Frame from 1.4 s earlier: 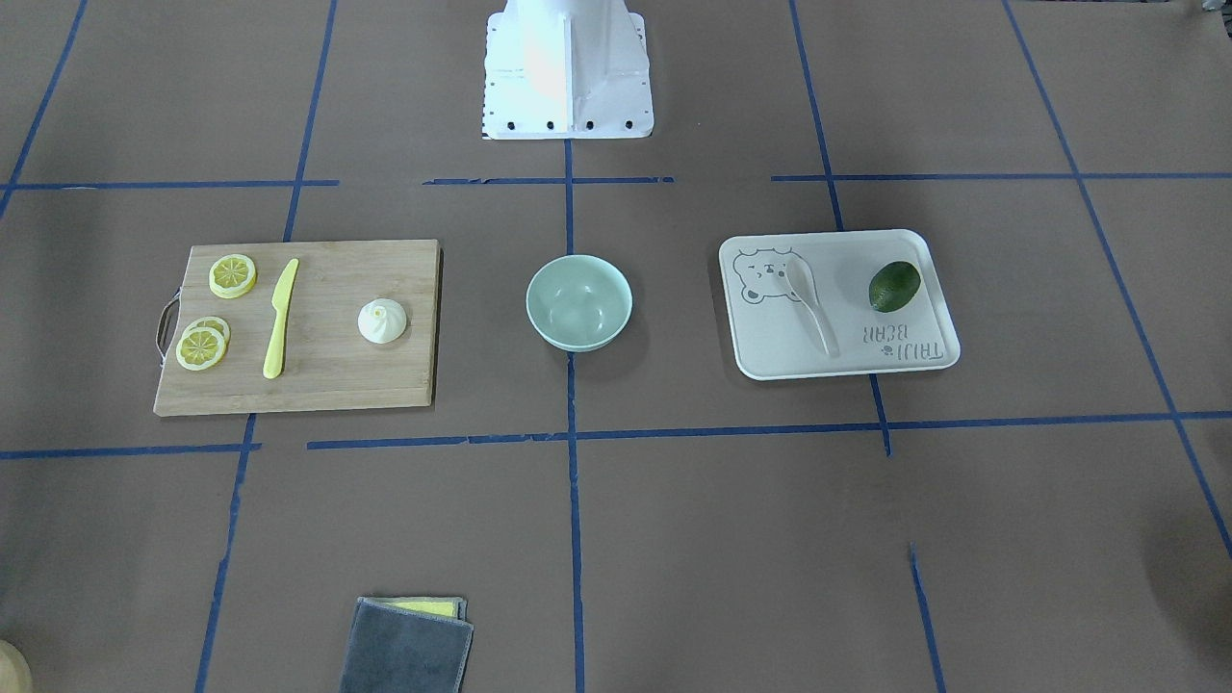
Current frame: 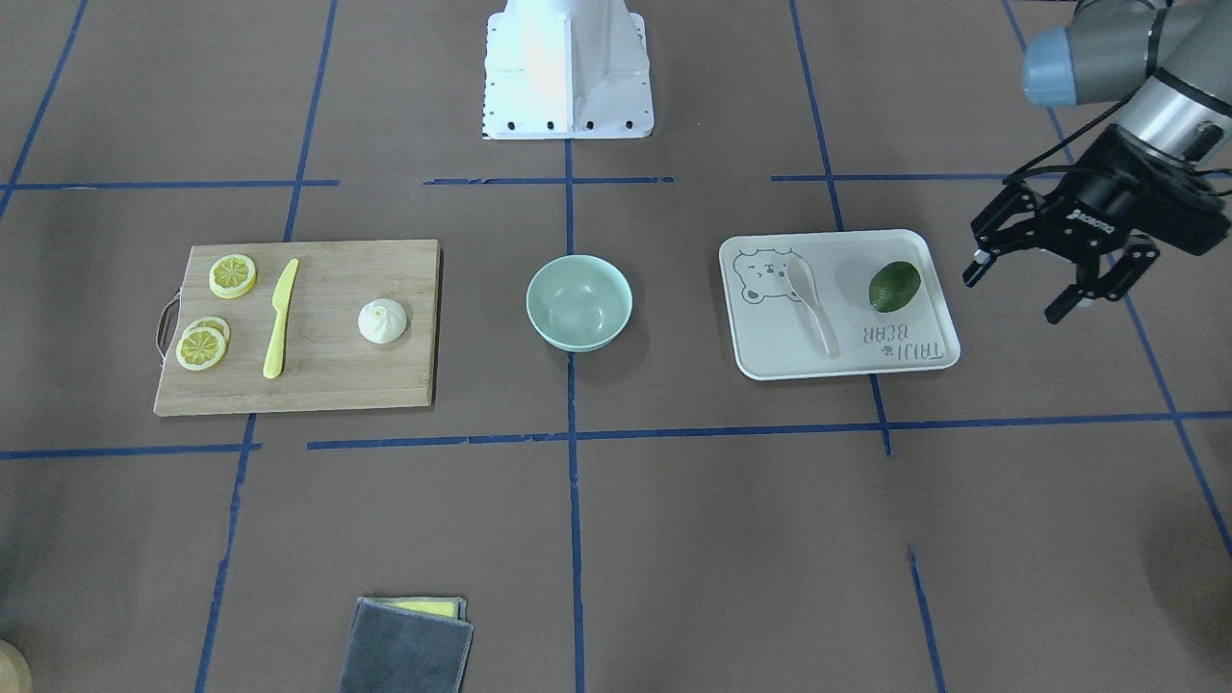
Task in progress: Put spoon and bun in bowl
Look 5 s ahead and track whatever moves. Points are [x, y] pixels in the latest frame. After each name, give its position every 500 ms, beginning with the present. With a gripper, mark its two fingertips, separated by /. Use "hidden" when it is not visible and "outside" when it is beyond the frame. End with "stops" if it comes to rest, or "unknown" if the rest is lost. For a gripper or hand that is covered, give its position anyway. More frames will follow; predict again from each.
white spoon: [810, 302] [810, 302] [810, 302] [810, 302] [810, 302] [810, 302] [810, 302] [810, 302] [789, 303] [703, 305] [619, 308]
robot's left gripper: [1048, 320]/[970, 286] [952, 312]/[885, 305] [886, 323]/[843, 326] [856, 329]/[813, 334] [838, 323]/[798, 326] [829, 325]/[802, 327] [833, 325]/[806, 327] [830, 325]/[811, 327] [817, 318]/[805, 319] [748, 309]/[736, 312] [634, 314]/[623, 320]

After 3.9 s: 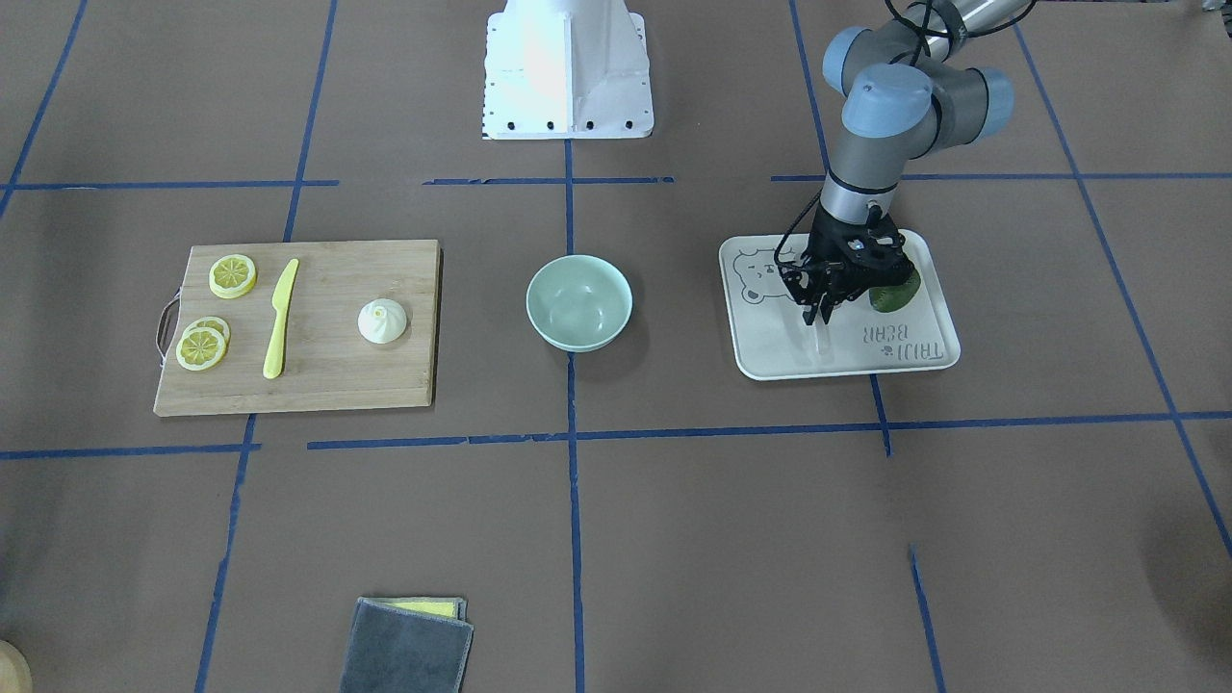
white spoon: [810, 302] [724, 305] [638, 307] [610, 316] [597, 326] stops
robot's left gripper: [822, 322]/[810, 323] [770, 309]/[758, 312] [660, 314]/[649, 320] [603, 310]/[593, 317] [630, 291]/[578, 311] [728, 270]/[652, 268] [935, 298]/[848, 274] outside/[1148, 274] outside outside outside
robot's right gripper: outside outside outside outside outside outside outside [144, 293]/[49, 329] [326, 265]/[240, 293] [403, 275]/[327, 295] [424, 303]/[354, 321]

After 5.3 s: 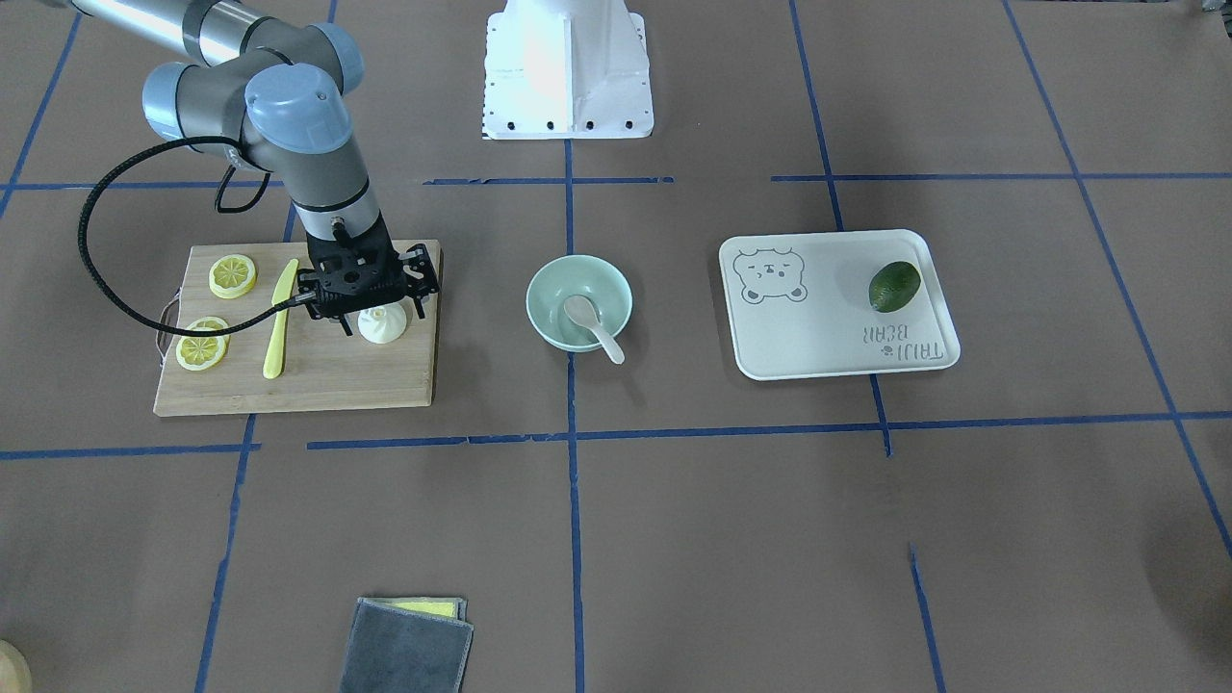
white bun: [383, 321] [387, 321] [416, 314] [500, 295] [579, 289] stops
robot's right gripper: [420, 316]/[354, 331] [405, 327]/[369, 335] [412, 325]/[404, 327] [516, 293]/[510, 294] [588, 280]/[571, 283] [607, 276]/[538, 288] [464, 340]/[383, 363] [167, 385]/[68, 420] outside outside outside

